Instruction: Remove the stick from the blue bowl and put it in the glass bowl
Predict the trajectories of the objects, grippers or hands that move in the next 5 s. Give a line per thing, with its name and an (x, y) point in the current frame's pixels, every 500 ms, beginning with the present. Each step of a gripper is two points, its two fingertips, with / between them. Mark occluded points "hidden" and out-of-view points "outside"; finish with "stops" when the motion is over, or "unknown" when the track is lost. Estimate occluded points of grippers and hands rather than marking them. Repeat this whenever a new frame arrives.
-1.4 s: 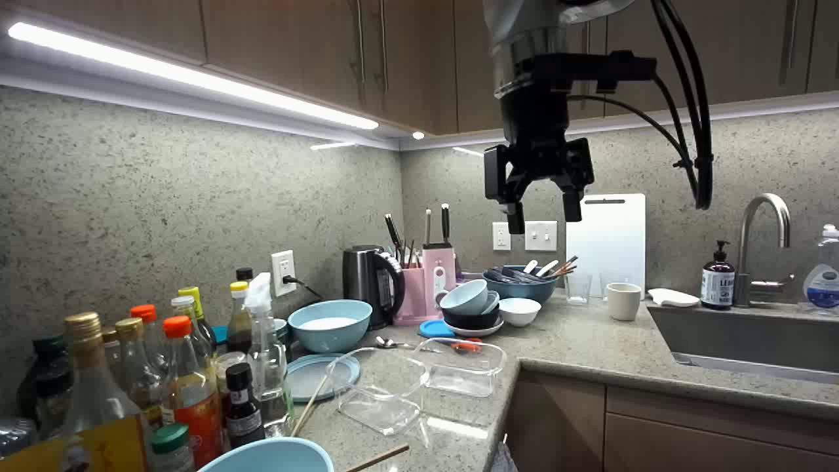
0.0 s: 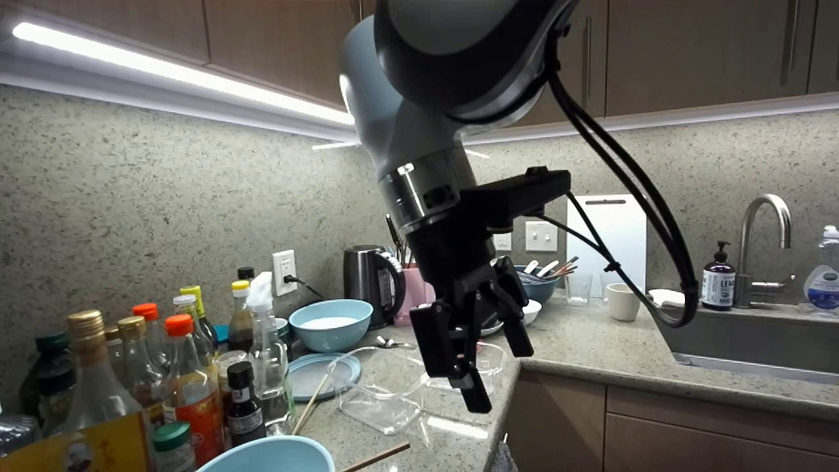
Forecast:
gripper: (525, 354)/(484, 404) (519, 355)/(477, 400) (473, 399)/(444, 451) (457, 442)/outside (429, 446)/outside (390, 441)/outside (357, 426)/outside (376, 436)/outside (380, 462)/outside (371, 460)/outside (360, 437)/outside

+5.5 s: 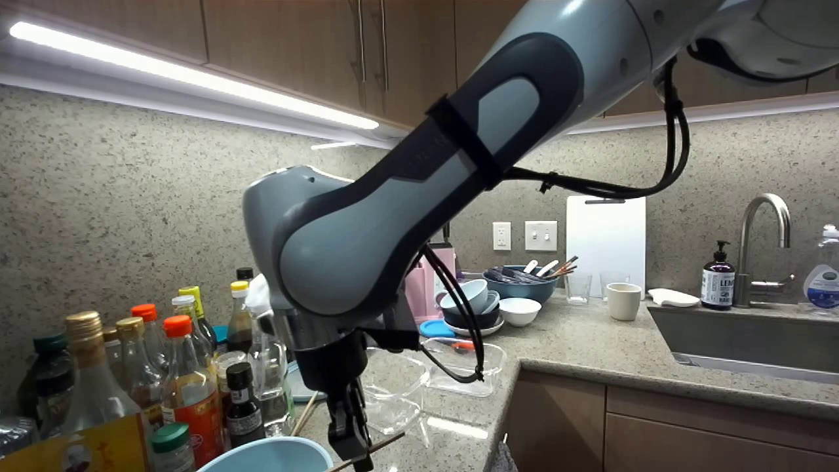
wooden stick: (359, 456) (344, 449) (337, 426) (391, 379) (399, 378) (419, 330) (423, 334) (410, 363) (395, 376) (392, 383) (388, 391)
gripper: (365, 450)/(365, 469) (367, 449)/(367, 453) (395, 409)/(395, 414) (449, 375)/(447, 378) (456, 375)/(455, 378) (461, 335)/(459, 337) (458, 342)/(456, 345) (444, 374)/(442, 377) (429, 389)/(427, 392) (423, 397)/(421, 400) (428, 384)/(412, 404)

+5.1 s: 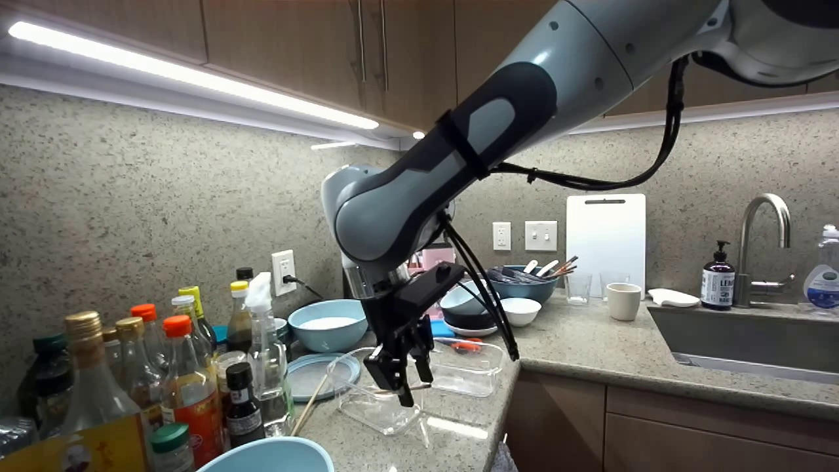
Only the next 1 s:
gripper: (427, 382)/(410, 404) (409, 351)/(377, 386) (407, 347)/(375, 382)

